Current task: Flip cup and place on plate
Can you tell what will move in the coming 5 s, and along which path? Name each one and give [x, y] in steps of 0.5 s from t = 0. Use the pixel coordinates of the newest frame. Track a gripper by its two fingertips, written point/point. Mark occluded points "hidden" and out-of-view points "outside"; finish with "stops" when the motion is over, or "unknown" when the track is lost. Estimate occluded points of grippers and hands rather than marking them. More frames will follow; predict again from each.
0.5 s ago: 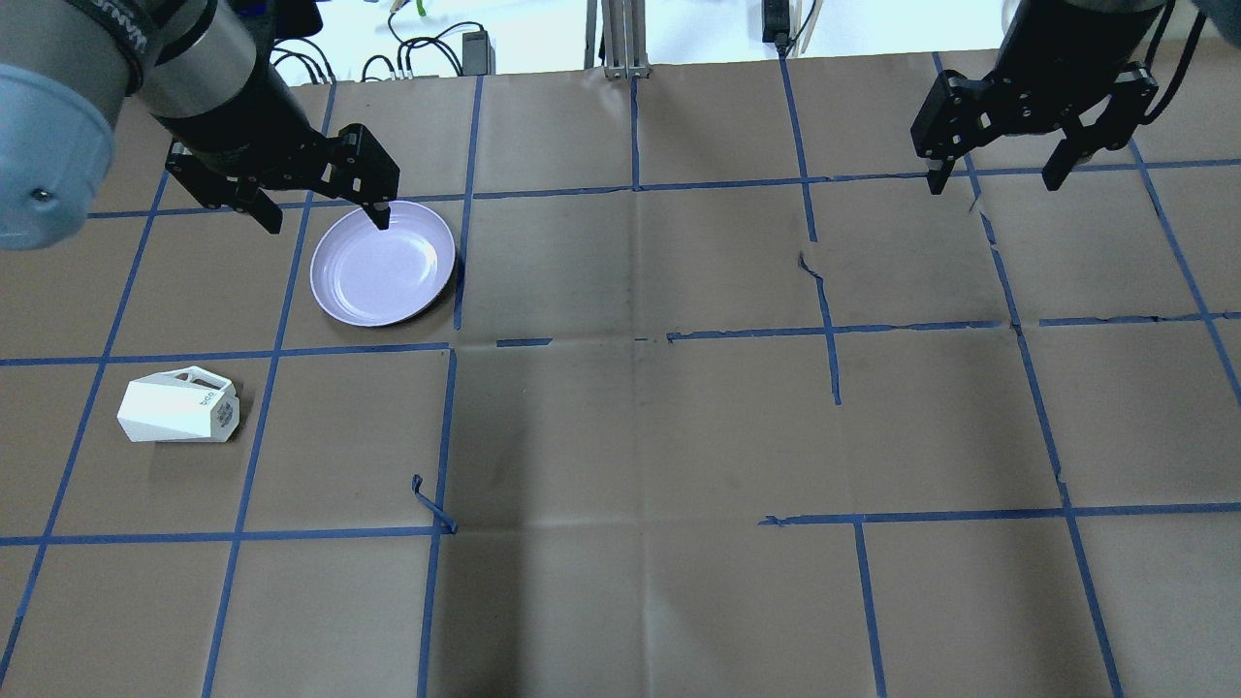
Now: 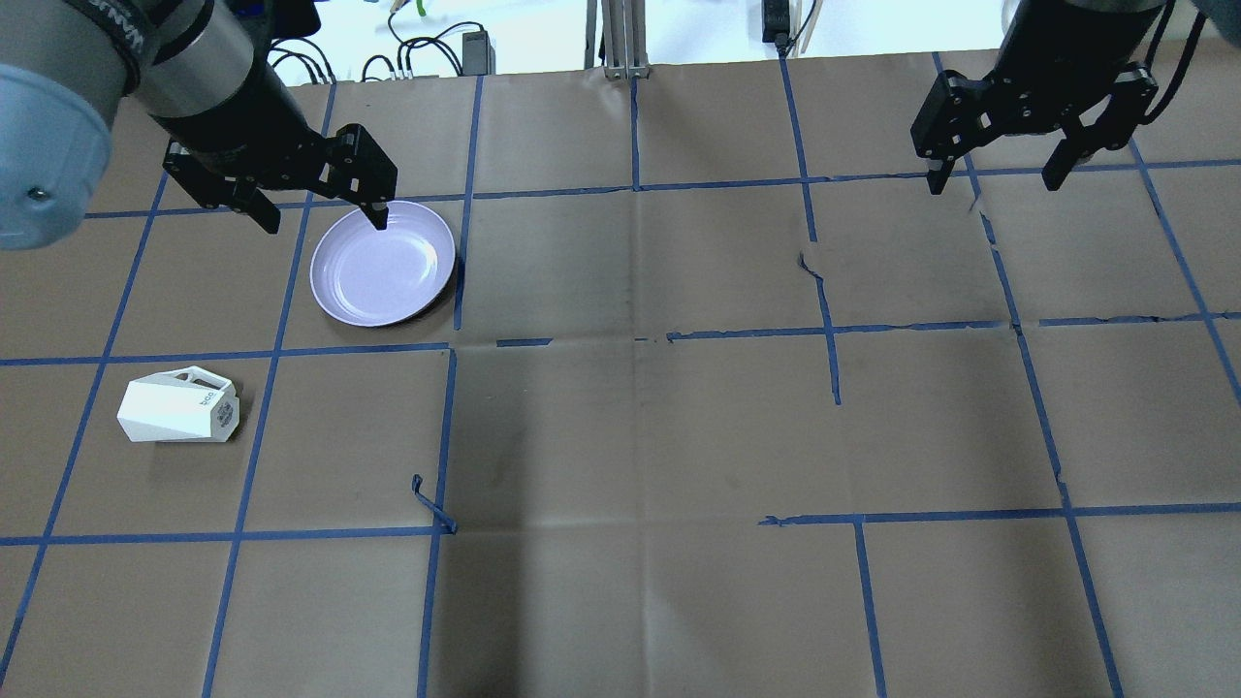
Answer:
white faceted cup: [178, 405] [178, 405] [178, 405] [178, 405] [178, 405] [178, 405] [178, 405] [178, 405] [180, 405] [185, 403] [185, 370]
robot's left gripper: [281, 223]/[380, 219] [214, 226]/[314, 223] [35, 258]/[135, 259] outside/[12, 308] outside outside [47, 384]/[58, 393] [107, 397]/[109, 401] [139, 404]/[135, 404] [154, 395]/[151, 395] [140, 369]/[140, 369]

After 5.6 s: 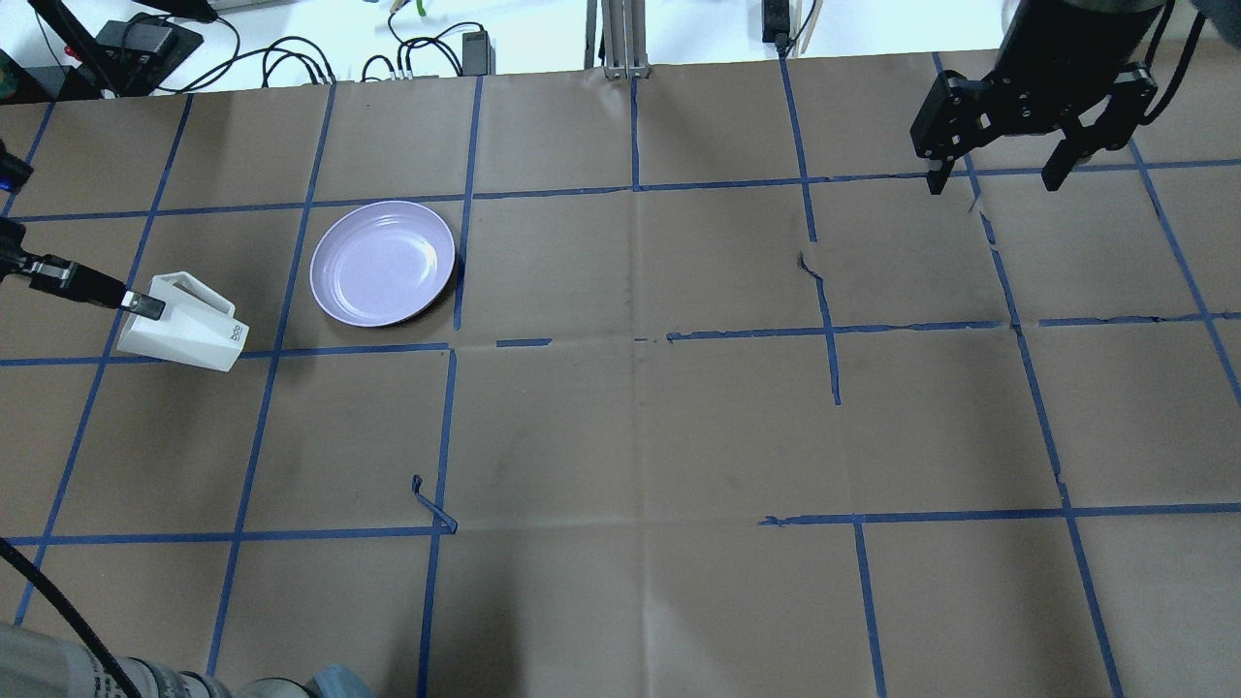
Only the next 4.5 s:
white faceted cup: [184, 324] [265, 250] [317, 229] [352, 248] [361, 263] stops
robot's left gripper: [180, 296]/[181, 296] [267, 242]/[269, 243] [350, 221]/[352, 222] [374, 238]/[377, 239] [377, 248]/[379, 249] [368, 242]/[387, 252] [324, 214]/[384, 237] [307, 205]/[389, 212] [289, 212]/[386, 210] [278, 245]/[377, 245]

